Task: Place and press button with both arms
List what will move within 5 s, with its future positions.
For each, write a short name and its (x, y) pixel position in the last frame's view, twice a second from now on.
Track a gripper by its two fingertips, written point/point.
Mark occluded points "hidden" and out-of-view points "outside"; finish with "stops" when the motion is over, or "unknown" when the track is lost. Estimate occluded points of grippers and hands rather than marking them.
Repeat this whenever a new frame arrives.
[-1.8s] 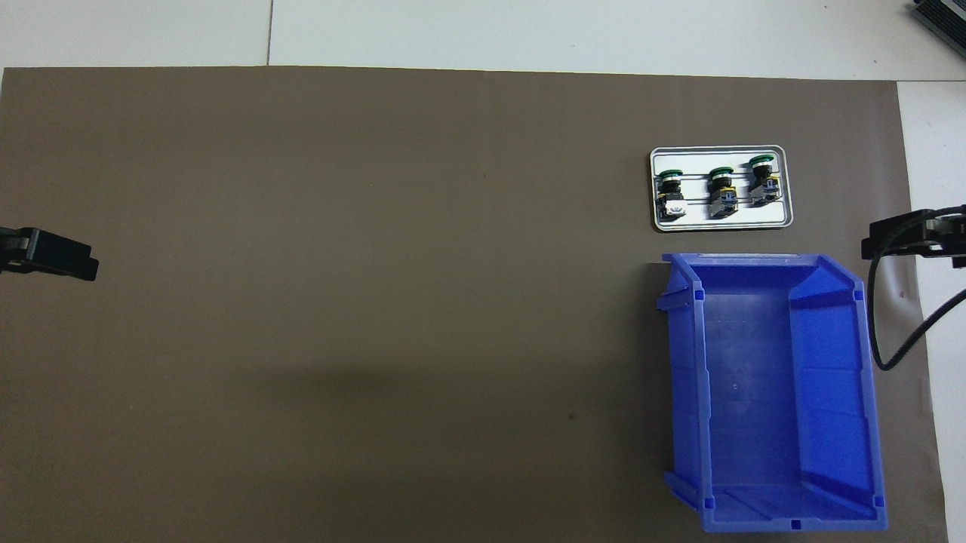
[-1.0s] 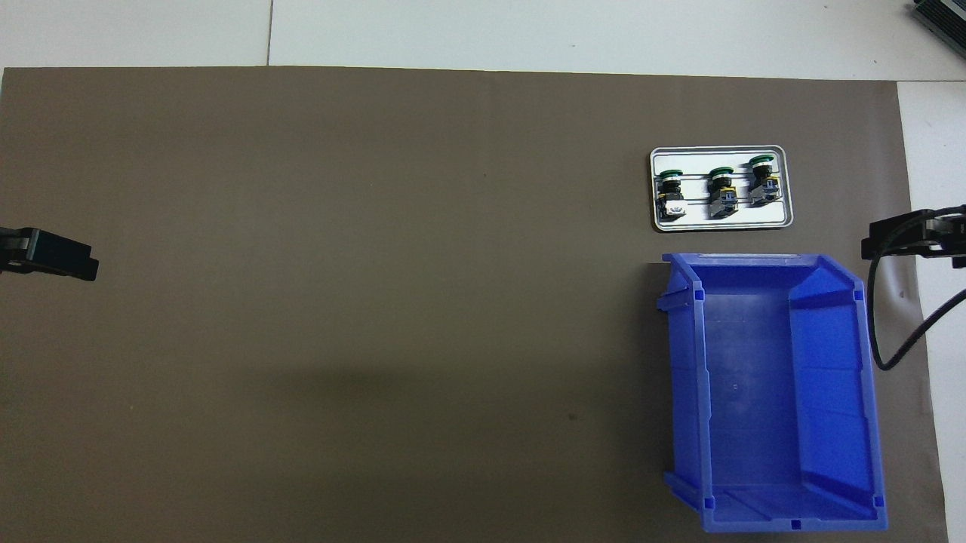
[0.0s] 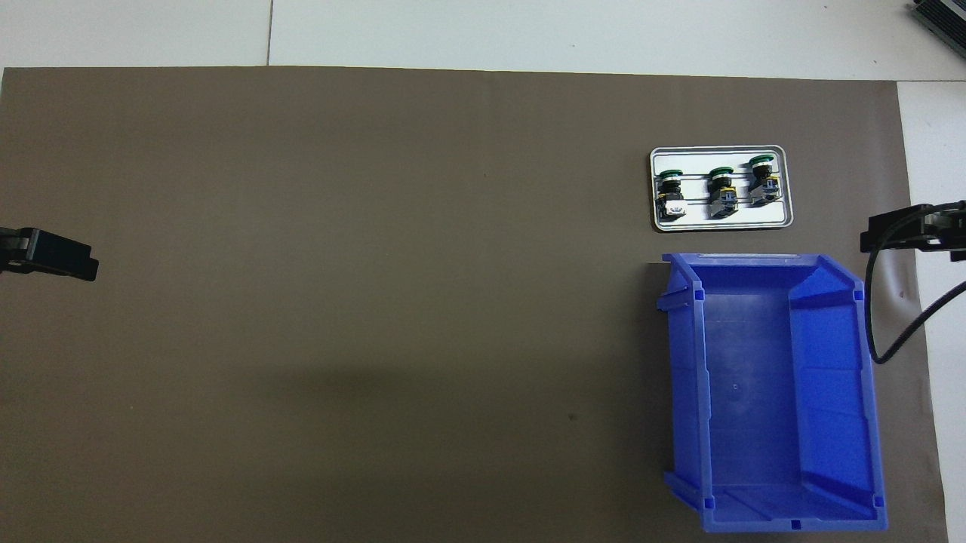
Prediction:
green-capped push button: (722, 192) (722, 192) (722, 192) hidden (722, 192) (712, 180) (699, 163) (638, 164) hidden hidden hidden
robot's right gripper: (952, 251)/(868, 243) (865, 186)/(794, 180) (777, 171)/(721, 171) (747, 185)/(696, 188) (739, 192)/(697, 194) (729, 182)/(712, 182) (720, 157)/(701, 148) (615, 170)/(604, 152) (518, 220)/(512, 201) (445, 280)/(441, 262) (447, 297)/(444, 280)

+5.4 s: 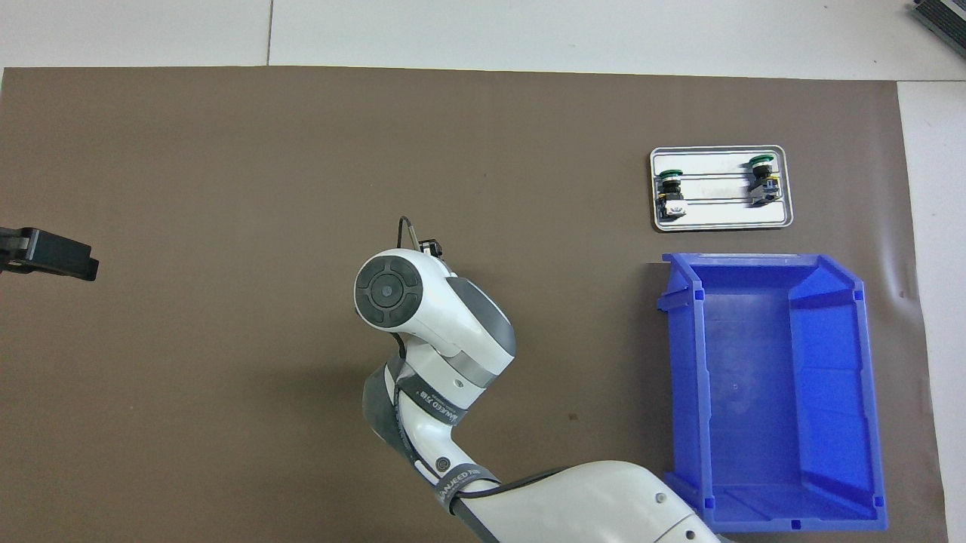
robot's left gripper: (83, 271)/outside (89, 271)/outside (196, 272)/(119, 239) (313, 282)/(262, 230) (415, 297)/(382, 244) (451, 304)/(427, 254) (476, 310)/(455, 262) (473, 315)/(458, 274) (463, 302)/(456, 281) (456, 287)/(449, 265) (397, 288)/(389, 267)
robot's right gripper: (447, 306)/(441, 271) (489, 261)/(472, 200) (613, 196)/(575, 140) (792, 178)/(732, 135) (936, 223)/(853, 204) (906, 252)/(825, 239) (936, 263)/(852, 251) (950, 273)/(863, 264) stops

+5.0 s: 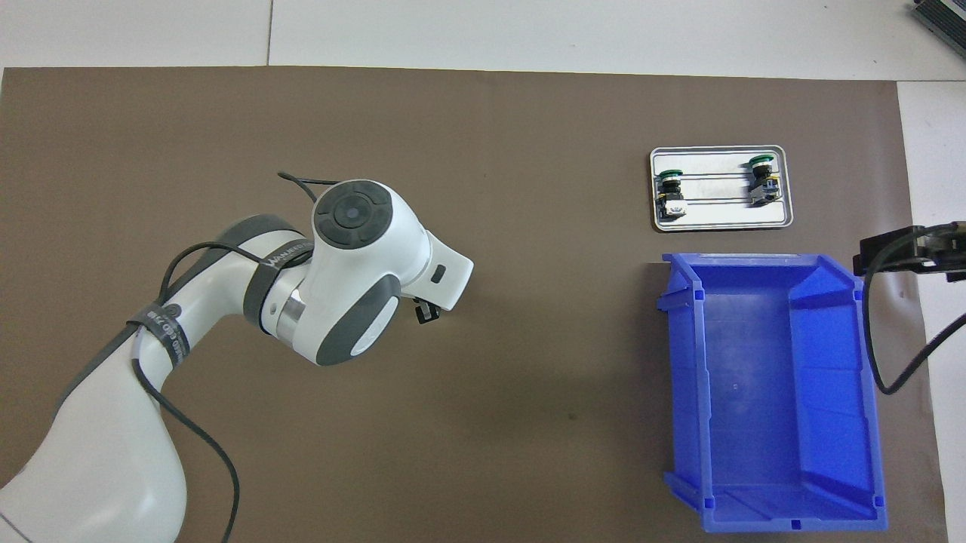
green-capped push button: hidden (335, 270) (344, 264) (352, 257) (359, 254) (357, 266) (354, 278) stops
robot's left gripper: (396, 288)/(388, 266) (350, 278)/(343, 258) (350, 284)/(343, 265) (364, 255)/(353, 237) (373, 249)/(362, 231) (377, 267)/(365, 248) (363, 275)/(351, 256) (363, 284)/(352, 265) (363, 297)/(343, 261) (361, 295)/(341, 260) (336, 288)/(319, 253)

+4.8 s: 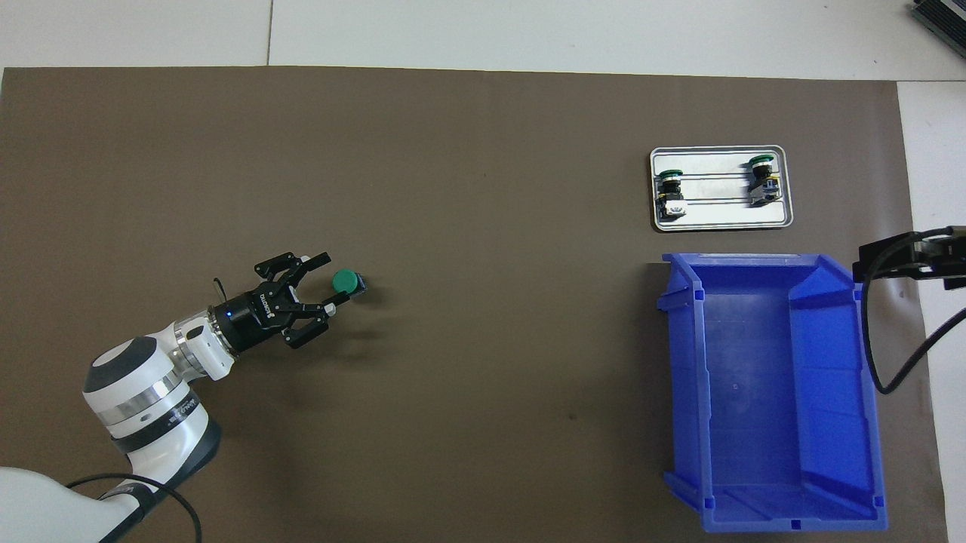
robot's left gripper: (344, 292)/(326, 257) (314, 282)/(299, 247) (271, 262)/(260, 230) (240, 264)/(224, 233) (225, 260)/(192, 235) (257, 259)/(210, 245) (302, 265)/(294, 265) (322, 266)/(322, 266) (341, 278)/(340, 278) stops

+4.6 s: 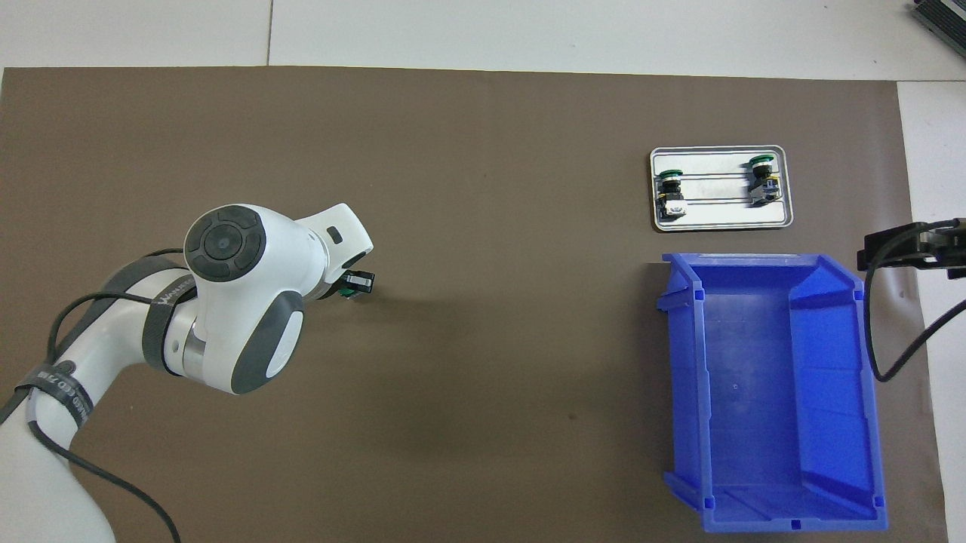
robot's left gripper: (345, 279)/(345, 279) (346, 279)/(335, 277) (319, 264)/(257, 255) (222, 248)/(154, 234) (130, 238)/(47, 222) (85, 246)/outside (84, 250)/outside (93, 257)/(8, 243) stops
robot's right gripper: (949, 269)/(865, 261) (948, 269)/(864, 262) (944, 267)/(860, 261) (812, 234)/(734, 233) (599, 233)/(529, 230) (455, 253)/(389, 251) (390, 264)/(329, 271) (374, 264)/(317, 278) (369, 274)/(316, 291) (374, 279)/(324, 297) (367, 274)/(326, 290)

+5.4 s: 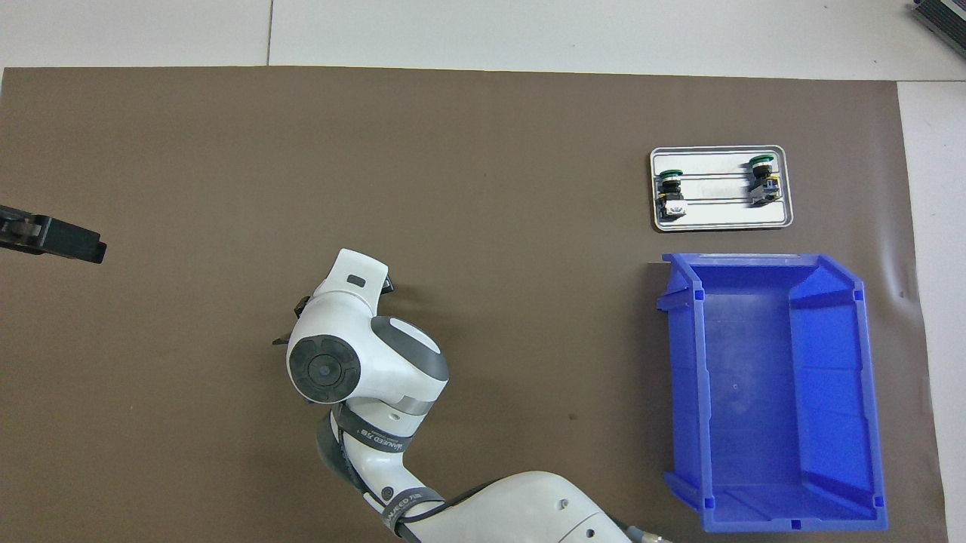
green-capped push button: hidden hidden hidden (581, 145) (659, 181) (759, 235) (764, 267) (771, 286) (771, 291) (758, 300) (752, 345)
robot's right gripper: (368, 275)/(328, 290) (362, 277)/(339, 287) (376, 232)/(350, 238) (517, 147)/(486, 149) (684, 188)/(652, 191) (766, 239)/(737, 243) (765, 271)/(738, 274) (767, 288)/(741, 290) (760, 294)/(736, 296) (758, 299)/(730, 301) (772, 298)/(720, 302)

